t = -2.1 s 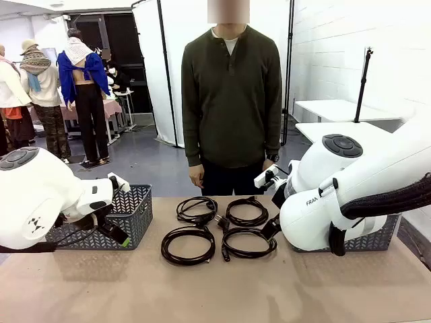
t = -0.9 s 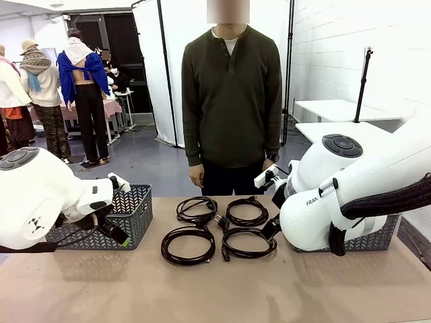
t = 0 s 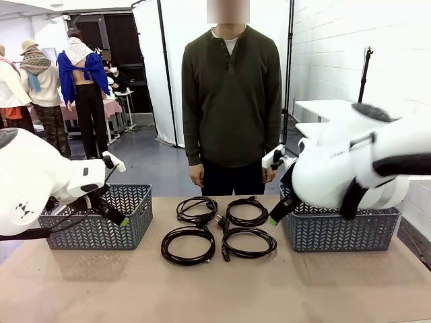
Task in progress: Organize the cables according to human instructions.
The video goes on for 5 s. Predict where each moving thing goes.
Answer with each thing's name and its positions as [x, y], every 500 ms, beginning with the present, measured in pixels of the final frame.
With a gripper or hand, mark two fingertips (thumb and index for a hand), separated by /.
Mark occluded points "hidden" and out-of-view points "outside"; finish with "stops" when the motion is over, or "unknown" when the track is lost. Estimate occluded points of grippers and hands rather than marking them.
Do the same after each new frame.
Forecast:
hand on the left: [201, 179]/[203, 187] [201, 179]/[203, 187] [202, 180]/[203, 187] [203, 180]/[204, 188] [205, 180]/[206, 188] [209, 178]/[210, 185] [212, 175]/[213, 182] [208, 178]/[209, 185] [203, 180]/[204, 187] stops
hand on the right: [264, 177]/[264, 183] [264, 177]/[263, 182] [267, 178]/[266, 184] [270, 179]/[269, 185] [297, 172]/[304, 179] [303, 173]/[319, 177] [303, 180]/[320, 182] [304, 178]/[320, 181] stops
robot's left gripper: [125, 225]/[106, 211] [122, 210]/[104, 196] [113, 201]/[97, 187] stops
robot's right gripper: [290, 210]/[270, 225] [303, 191]/[288, 205] [303, 192]/[292, 204] [304, 192]/[293, 203] [305, 192]/[294, 203] [305, 192]/[294, 204] [305, 192]/[294, 204] [305, 192]/[294, 204] [305, 192]/[294, 204] [305, 192]/[294, 204] [284, 199]/[267, 209]

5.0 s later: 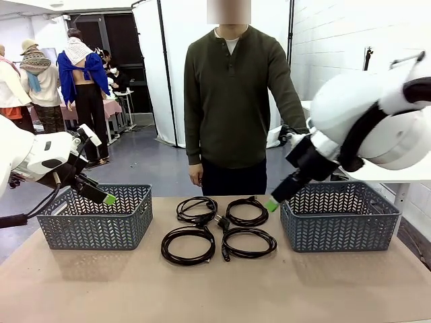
robot's right gripper: [284, 199]/[267, 209] [262, 202]/[238, 210] [257, 208]/[232, 215] [256, 207]/[232, 214] [254, 213]/[228, 218] [250, 224]/[222, 226] [249, 231]/[221, 234] [246, 233]/[219, 235] [246, 237]/[219, 237] stops

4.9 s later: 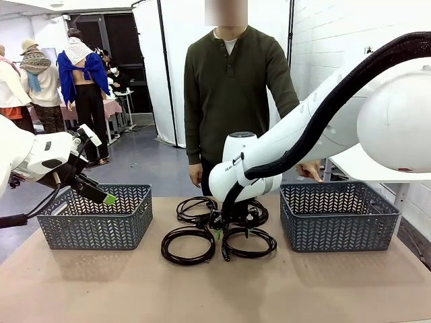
coiled black power cable: [248, 242] [248, 242] [249, 242] [250, 241] [251, 239] [250, 233] [248, 212] [250, 196] [255, 193] [264, 190] [299, 178]
hand on the right: [305, 176]/[321, 182] [305, 176]/[321, 182] [305, 176]/[321, 182] [305, 176]/[321, 182] [305, 176]/[321, 182] [305, 176]/[321, 182] [299, 177]/[313, 182] [274, 180]/[278, 184] [273, 178]/[274, 184] [272, 177]/[272, 183] [268, 178]/[268, 184]
robot's right gripper: [245, 238]/[218, 238] [248, 240]/[221, 241] [247, 242]/[221, 243] [237, 242]/[223, 243] [232, 243]/[228, 243] [229, 238]/[225, 238] [229, 217]/[225, 218] [245, 202]/[242, 204] [256, 198]/[254, 201] [259, 198]/[257, 200] [297, 183]/[296, 185]

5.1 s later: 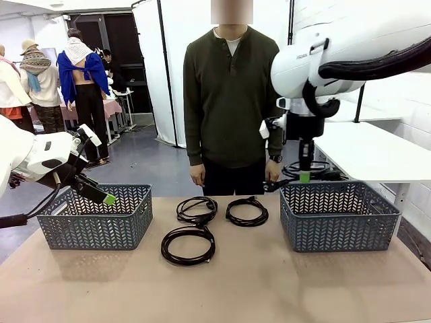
coiled black power cable: [307, 175] [321, 178] [334, 182] [335, 188] [339, 203] [339, 213] [339, 222] stops
robot's right gripper: [304, 181]/[303, 183] [332, 185]/[332, 187] [335, 188]/[336, 191] [336, 194]/[337, 197] [334, 196]/[335, 199] [330, 189]/[332, 199] [329, 183]/[332, 197] [329, 183]/[332, 197] [328, 181]/[330, 195] [311, 175]/[303, 188] [280, 193]/[268, 208]

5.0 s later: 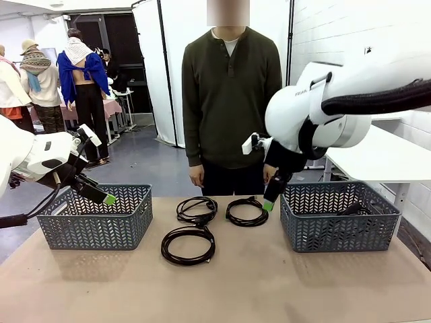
hand on the left: [201, 180]/[203, 187] [203, 180]/[204, 187] [206, 179]/[206, 186] [208, 176]/[209, 183] [209, 176]/[210, 183] [211, 177]/[212, 184] [207, 179]/[208, 187] [199, 180]/[200, 188] [199, 180]/[200, 187] [202, 180]/[203, 188] [203, 179]/[204, 187]
hand on the right: [265, 179]/[265, 184] [271, 179]/[271, 185] [291, 175]/[299, 181] [306, 175]/[321, 181] [306, 177]/[321, 181] [305, 180]/[321, 182] [306, 179]/[320, 182] stops
robot's right gripper: [280, 193]/[268, 208] [263, 207]/[251, 224] [265, 206]/[253, 223] [265, 206]/[253, 223] [265, 206]/[253, 223] [265, 206]/[253, 223] [264, 203]/[250, 219] [254, 187]/[233, 195] [247, 180]/[223, 183] stops

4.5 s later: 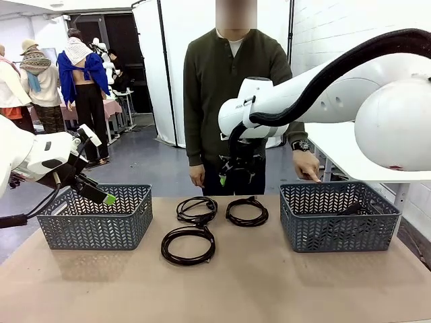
robot's right gripper: [247, 183]/[223, 184] [246, 182]/[222, 184] [246, 186]/[222, 186] [248, 196]/[223, 193] [247, 203]/[224, 200] [247, 203]/[223, 200] [247, 204]/[223, 201] [246, 205]/[222, 202] [244, 210]/[221, 206] stops

